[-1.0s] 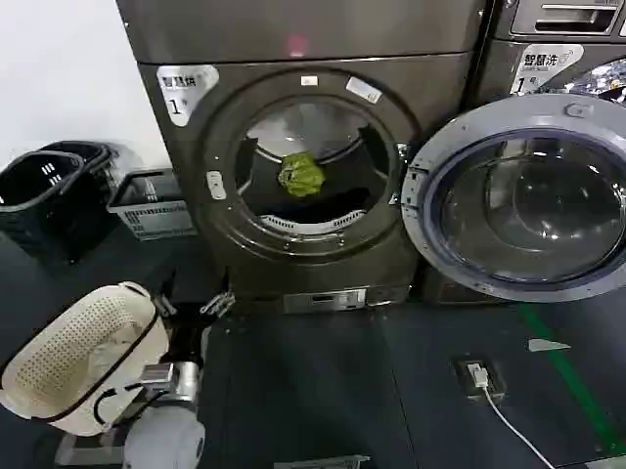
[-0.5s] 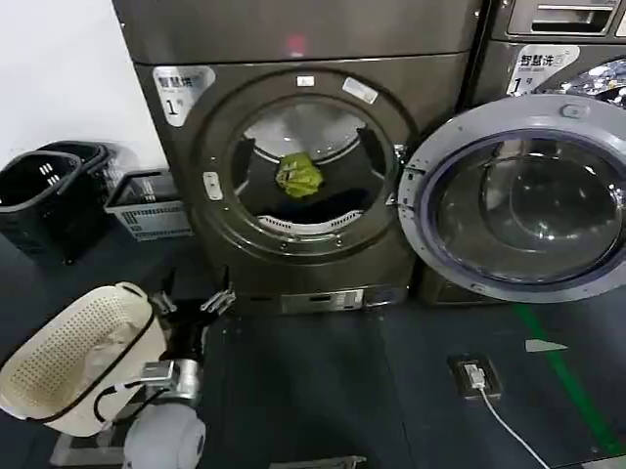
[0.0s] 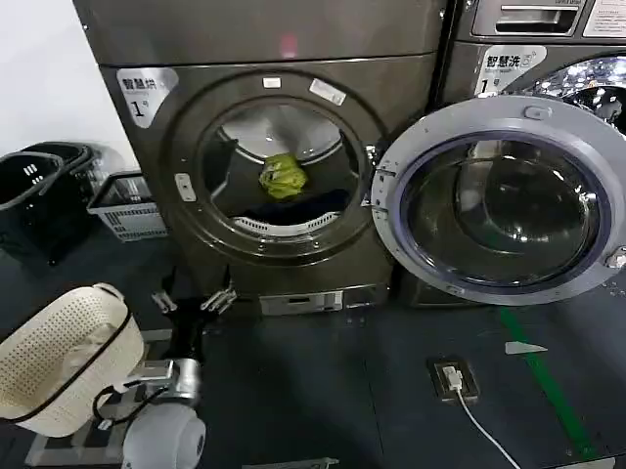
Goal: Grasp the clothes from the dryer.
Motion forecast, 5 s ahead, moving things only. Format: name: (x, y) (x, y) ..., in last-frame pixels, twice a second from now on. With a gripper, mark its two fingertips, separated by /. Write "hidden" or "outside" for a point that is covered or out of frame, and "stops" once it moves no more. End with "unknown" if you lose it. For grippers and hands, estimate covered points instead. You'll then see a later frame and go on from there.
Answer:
dark navy garment: (295, 207) (279, 208) (257, 211) (250, 216) (245, 225) (243, 242) (245, 256) (245, 261) stops
black two-finger gripper: (175, 266)/(227, 265) (175, 266)/(228, 265) (178, 263)/(231, 262) (177, 260)/(230, 258) (176, 259)/(229, 257) (178, 258)/(230, 256) (181, 254)/(233, 253) (191, 242)/(239, 243) (212, 208)/(250, 210) (240, 198)/(267, 221) (246, 219)/(259, 245)

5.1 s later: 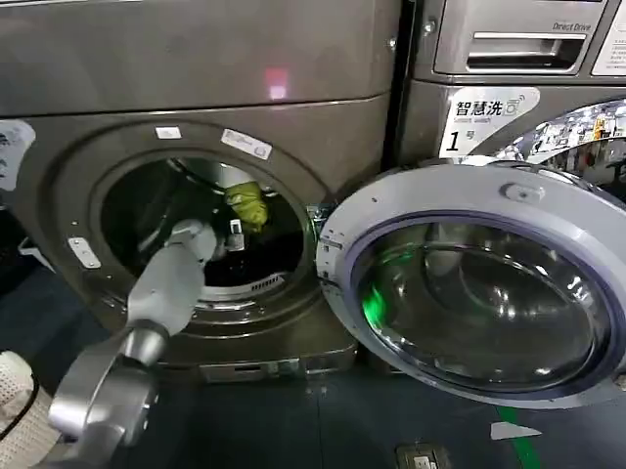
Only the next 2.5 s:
dark navy garment: (246, 263) (246, 263) (248, 261) (254, 249) (255, 232) (242, 237)
black two-finger gripper: (246, 225)/(256, 250) (253, 234)/(260, 251) (253, 238)/(256, 244) (243, 219)/(247, 222) (229, 189)/(234, 190) (217, 188)/(222, 189)

